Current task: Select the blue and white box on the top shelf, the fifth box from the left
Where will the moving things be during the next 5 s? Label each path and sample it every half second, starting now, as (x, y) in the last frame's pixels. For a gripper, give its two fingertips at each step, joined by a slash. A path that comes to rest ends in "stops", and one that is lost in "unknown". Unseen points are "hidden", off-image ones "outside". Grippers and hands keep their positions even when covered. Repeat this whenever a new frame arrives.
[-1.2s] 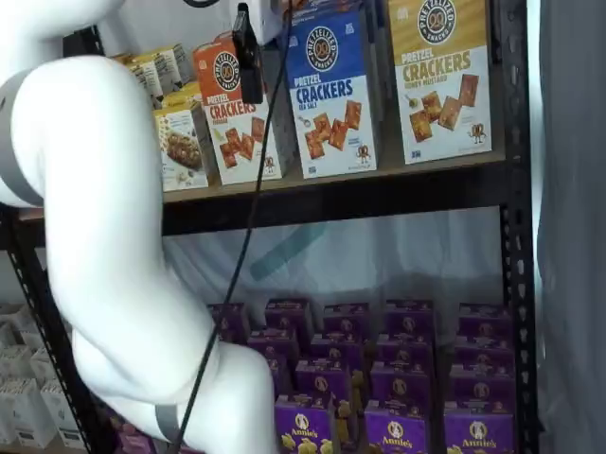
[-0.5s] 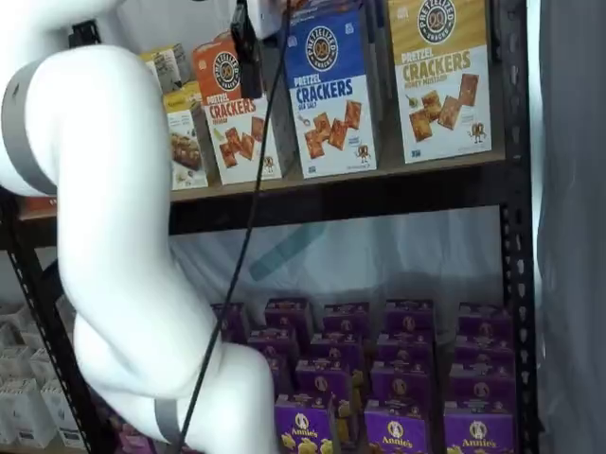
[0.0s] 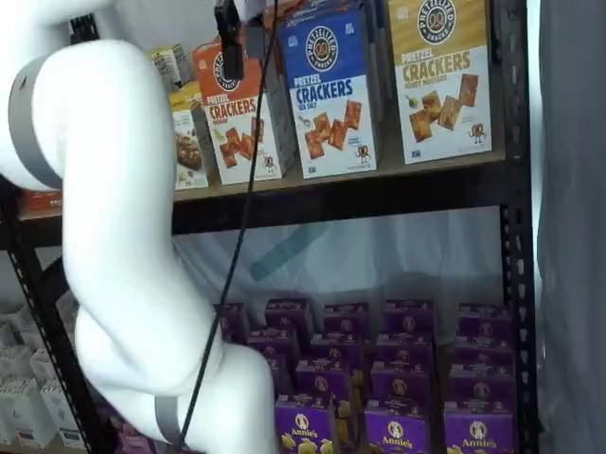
robot gripper: (234, 78)/(256, 57) (229, 57)/(252, 32) (247, 47)/(268, 26) (265, 38)/(284, 19) (288, 43)/(303, 26) (294, 51)/(309, 35) (298, 49)/(312, 33) (302, 47)/(316, 32) (307, 44)/(320, 30) (308, 53)/(320, 40) (309, 61)/(319, 50)

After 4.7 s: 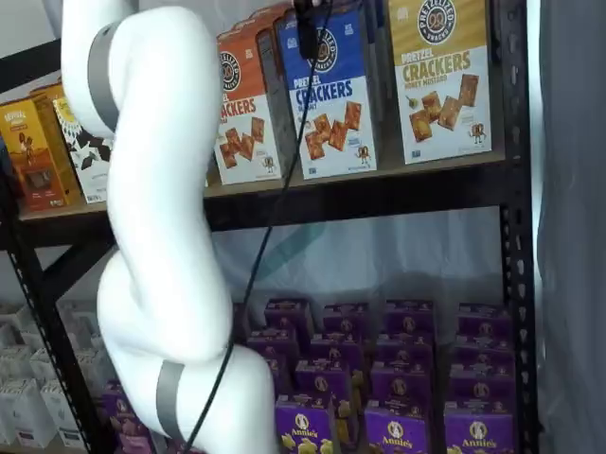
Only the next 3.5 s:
blue and white pretzel crackers box: (332, 93) (331, 94) (330, 94) (330, 94) (327, 94) (315, 97) (305, 125) (294, 153)
robot gripper: (309, 58)/(320, 45) (309, 62)/(318, 54) (311, 64)/(318, 57) (310, 65)/(317, 58) (306, 63)/(314, 56) (295, 64)/(305, 57) (282, 93)/(293, 84) (269, 121)/(280, 111)

